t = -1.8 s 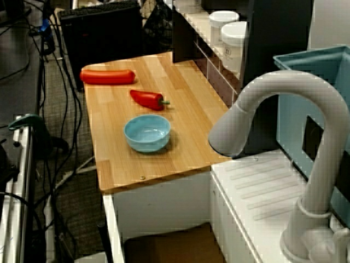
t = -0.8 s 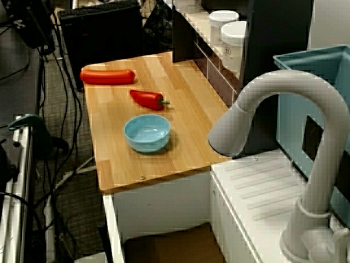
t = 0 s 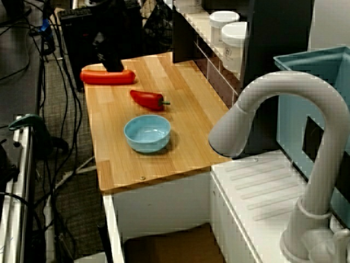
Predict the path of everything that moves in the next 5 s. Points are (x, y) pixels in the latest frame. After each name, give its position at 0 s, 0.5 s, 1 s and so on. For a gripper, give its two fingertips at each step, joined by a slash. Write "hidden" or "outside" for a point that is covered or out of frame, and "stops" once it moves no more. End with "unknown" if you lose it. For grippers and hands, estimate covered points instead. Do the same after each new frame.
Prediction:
red chili pepper: (149, 100) (149, 100) (149, 100) (149, 100) (149, 100) (149, 100) (149, 100) (148, 100) (147, 99) (141, 84) (133, 63)
black robot gripper: (116, 71)/(127, 51) (120, 71)/(131, 52) (125, 76)/(134, 56) (131, 87)/(138, 67) (137, 95)/(145, 75) (139, 96)/(148, 77) (141, 98)/(150, 79) (143, 101)/(151, 84) (144, 104)/(150, 91) (139, 89)/(144, 77) (129, 68)/(135, 57)

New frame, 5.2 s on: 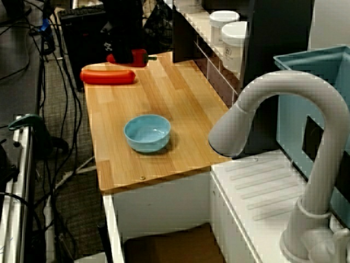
red chili pepper: (130, 58) (132, 83) (132, 94) (130, 101) (131, 105) (134, 106) (138, 107) (134, 122) (139, 122) (137, 125) (137, 125)
black robot gripper: (125, 63)/(131, 52) (129, 92)/(135, 78) (129, 104)/(135, 89) (128, 111)/(134, 96) (129, 116)/(135, 101) (132, 116)/(138, 102) (136, 117)/(142, 102) (131, 121)/(143, 100) (129, 118)/(142, 95) (126, 114)/(141, 91) (125, 125)/(144, 103)

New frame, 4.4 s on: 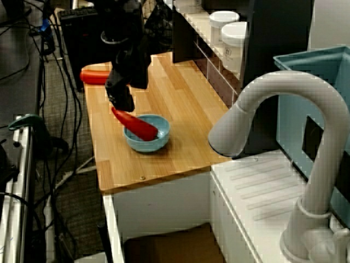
red chili pepper: (137, 125) (137, 125) (137, 125) (137, 125) (137, 125) (136, 125) (137, 123) (133, 121) (123, 115) (119, 112) (119, 112)
light blue bowl: (147, 133) (147, 133) (147, 133) (147, 133) (147, 133) (147, 133) (146, 134) (145, 133) (136, 123) (131, 119) (131, 119)
black robot gripper: (126, 111)/(141, 88) (125, 123)/(143, 100) (124, 135)/(146, 112) (124, 151)/(148, 127) (138, 161)/(161, 138) (159, 172)/(178, 148) (164, 175)/(182, 152) (161, 158)/(179, 138) (147, 137)/(167, 120) (141, 116)/(160, 102) (131, 102)/(149, 88)

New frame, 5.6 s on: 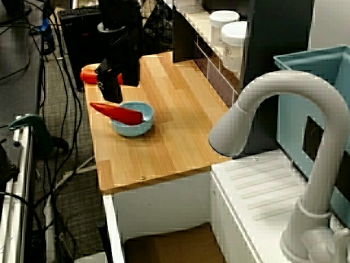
red chili pepper: (120, 114) (120, 114) (120, 114) (119, 112) (119, 112) (119, 113) (120, 113) (122, 112) (126, 96) (127, 79) (129, 72)
light blue bowl: (131, 119) (131, 119) (131, 119) (131, 119) (131, 119) (131, 119) (133, 119) (135, 116) (140, 102) (142, 87) (143, 79)
black robot gripper: (115, 102)/(132, 86) (117, 98)/(127, 78) (121, 93)/(127, 67) (130, 102)/(137, 74) (131, 102)/(137, 75) (133, 107)/(139, 80) (136, 114)/(138, 94) (137, 110)/(138, 99) (141, 97)/(141, 88) (145, 84)/(145, 74) (147, 77)/(147, 68)

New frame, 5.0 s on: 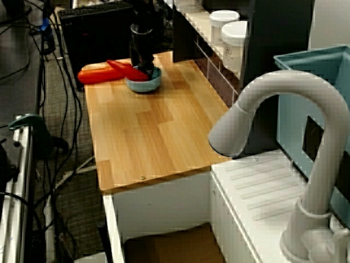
black robot gripper: (147, 77)/(147, 68) (143, 78)/(143, 68) (144, 72)/(142, 59) (136, 71)/(136, 55) (127, 69)/(130, 51) (120, 69)/(125, 49) (121, 72)/(128, 56) (122, 76)/(131, 62) (123, 79)/(133, 67) (125, 81)/(132, 69) (126, 81)/(132, 70)

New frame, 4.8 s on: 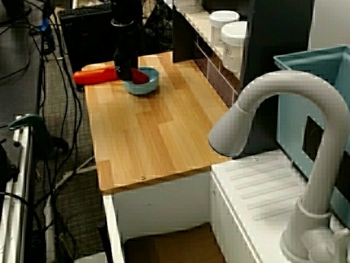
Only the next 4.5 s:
red chili pepper: (129, 75) (131, 75) (134, 76) (136, 77) (140, 89) (143, 105) (150, 121) (150, 119) (153, 118) (156, 119)
black robot gripper: (126, 81)/(132, 70) (127, 81)/(133, 70) (127, 82)/(134, 71) (128, 83)/(134, 71) (132, 95)/(138, 83) (137, 111)/(142, 99) (141, 128)/(147, 115) (140, 126)/(148, 107) (134, 114)/(144, 95) (124, 99)/(134, 79)

